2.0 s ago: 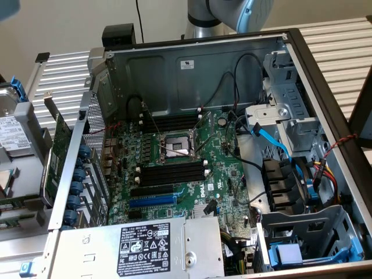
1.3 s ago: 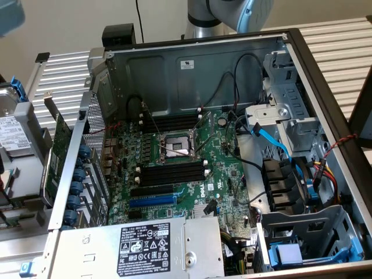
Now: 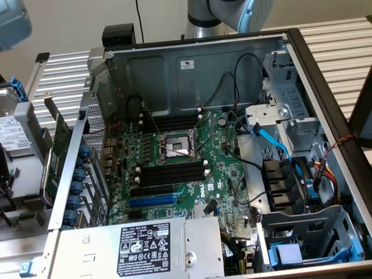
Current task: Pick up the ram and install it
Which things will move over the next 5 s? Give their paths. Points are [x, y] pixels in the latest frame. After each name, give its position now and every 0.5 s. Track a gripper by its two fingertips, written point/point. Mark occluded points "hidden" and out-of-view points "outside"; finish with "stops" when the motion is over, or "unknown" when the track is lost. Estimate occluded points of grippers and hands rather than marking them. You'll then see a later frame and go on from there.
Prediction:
green RAM stick: [5, 221] [5, 221] [5, 221] [5, 221] [4, 221] [3, 216] [1, 208] [0, 198] [0, 187] [0, 176] [0, 164]
black robot gripper: [16, 219]/[12, 205] [17, 220]/[13, 209] [17, 221]/[15, 213] [17, 221]/[17, 217] [16, 220]/[16, 217] [9, 214]/[9, 211] outside outside outside outside outside

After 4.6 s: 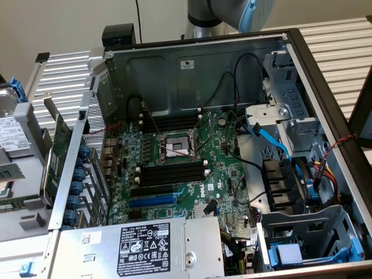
green RAM stick: [0, 174] [0, 161] [0, 148] [0, 133] [0, 117] [0, 100] [2, 94] [7, 91] [18, 89] [33, 87] [49, 84]
black robot gripper: outside outside outside outside outside outside [7, 92]/[8, 89] [15, 88]/[16, 84] [28, 86]/[30, 82] [45, 83]/[46, 80] [62, 81]/[63, 78]

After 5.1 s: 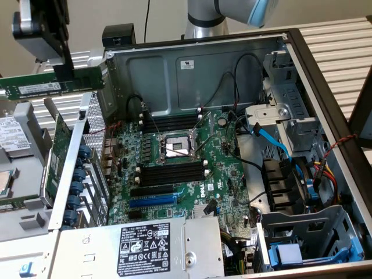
green RAM stick: [52, 84] [67, 83] [82, 82] [96, 80] [108, 78] [119, 75] [128, 73] [137, 71] [141, 70] [146, 69] [148, 70]
black robot gripper: [66, 81]/[66, 77] [81, 81]/[82, 77] [96, 80]/[97, 77] [111, 78]/[111, 74] [123, 75]/[124, 72] [134, 73]/[134, 69] [142, 70]/[143, 67] [151, 68]/[151, 65] [155, 67]/[155, 63] [159, 66]/[160, 62] [162, 66]/[162, 63]

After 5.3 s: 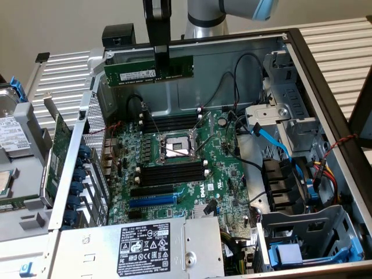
green RAM stick: [149, 71] [151, 70] [153, 70] [154, 72] [156, 74] [157, 78] [158, 84] [159, 90] [160, 96] [161, 101] [162, 107]
black robot gripper: [163, 67]/[163, 64] [164, 67]/[165, 64] [165, 67]/[166, 64] [166, 69]/[167, 66] [167, 71]/[168, 67] [168, 76]/[169, 72] [169, 82]/[169, 78] [170, 88]/[170, 84] [171, 94]/[171, 90] [171, 99]/[171, 95] [173, 104]/[173, 101]

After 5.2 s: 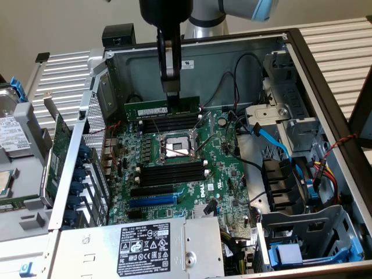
green RAM stick: [163, 109] [163, 114] [164, 119] [165, 121] [166, 125] [166, 129] [167, 134] [168, 138] stops
black robot gripper: [173, 106]/[173, 103] [174, 111]/[174, 108] [175, 116]/[175, 113] [175, 119]/[175, 116] [176, 123]/[176, 119] [177, 127]/[177, 124] [178, 132]/[178, 128] [178, 137]/[178, 133] stops

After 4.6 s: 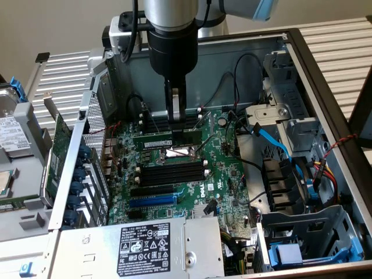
green RAM stick: [168, 141] [168, 141] [168, 142] [168, 143] [168, 146] [169, 148] [169, 150] [169, 151] [170, 151] [171, 153] [171, 156]
black robot gripper: [178, 139]/[178, 135] [178, 139]/[178, 135] [178, 140]/[178, 136] [178, 141]/[178, 138] [178, 144]/[178, 141] [178, 147]/[178, 144] [178, 149]/[178, 145] [178, 149]/[178, 146] [180, 150]/[180, 147] [180, 152]/[180, 149] [181, 155]/[181, 152]

